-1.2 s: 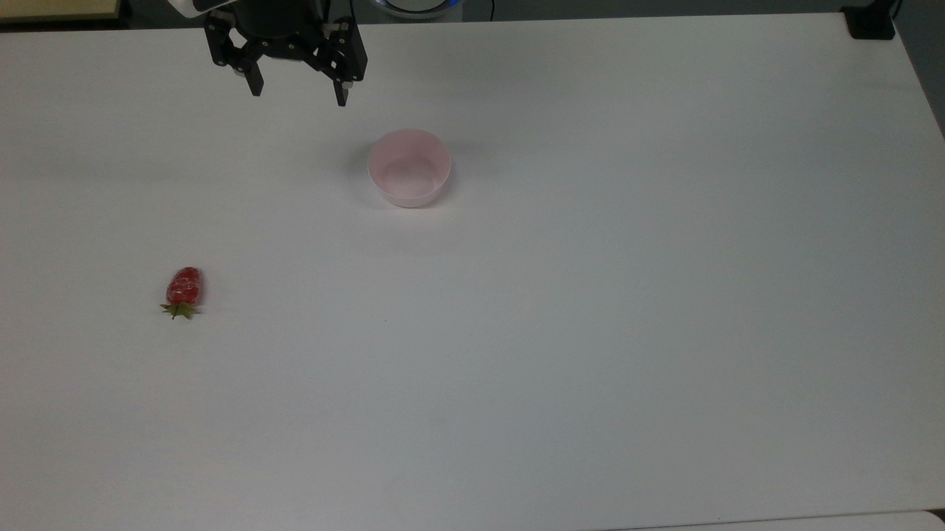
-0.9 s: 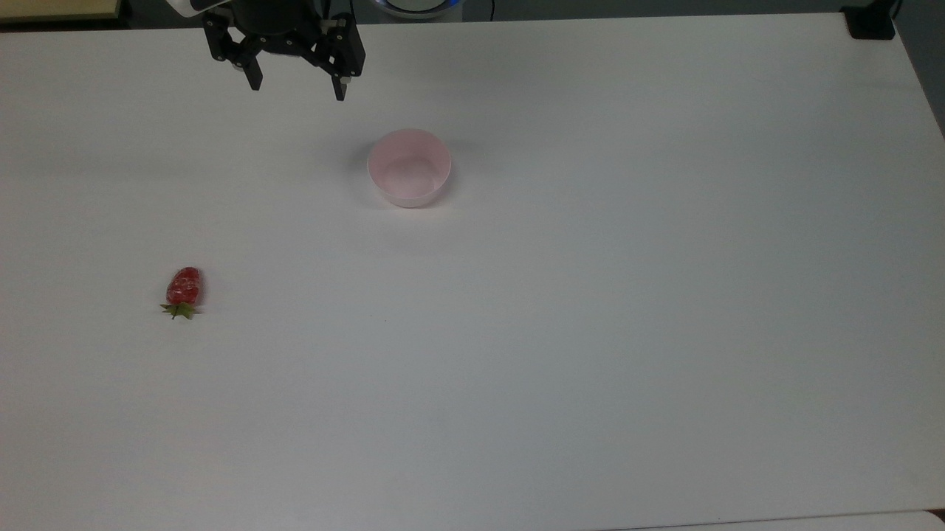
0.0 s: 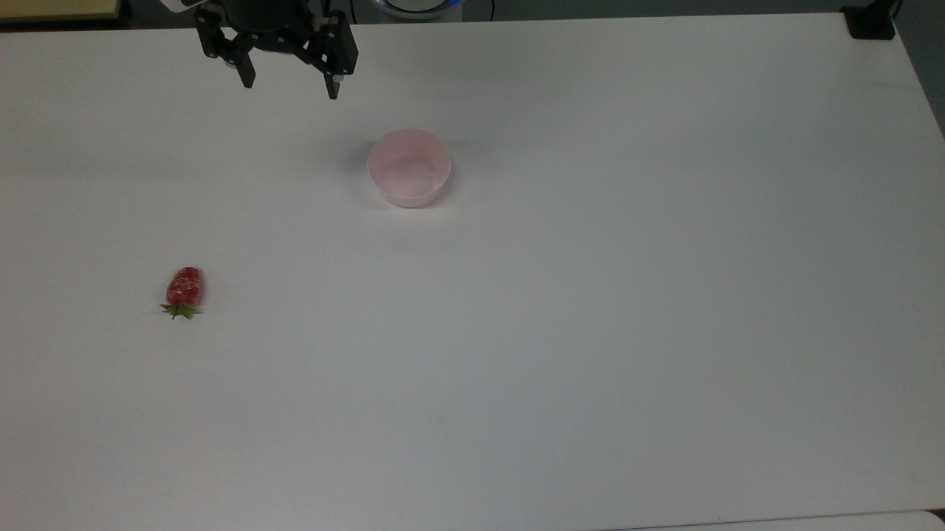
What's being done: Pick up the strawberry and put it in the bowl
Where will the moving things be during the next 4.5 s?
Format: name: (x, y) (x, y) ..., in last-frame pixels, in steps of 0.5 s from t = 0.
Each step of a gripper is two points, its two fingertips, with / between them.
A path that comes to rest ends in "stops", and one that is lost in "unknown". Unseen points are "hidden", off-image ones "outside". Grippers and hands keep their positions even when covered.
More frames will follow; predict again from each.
red strawberry: (183, 292) (183, 292) (183, 292) (183, 292) (185, 293) (171, 290) (236, 239) (367, 185) (414, 174) (403, 167)
gripper: (254, 83)/(331, 93) (225, 96)/(302, 110) (160, 226)/(229, 246) (156, 288)/(220, 307) (163, 300)/(211, 310) (164, 306)/(193, 312) (156, 262)/(189, 268) (384, 197)/(413, 194) (391, 187)/(446, 179) (314, 91)/(391, 95)

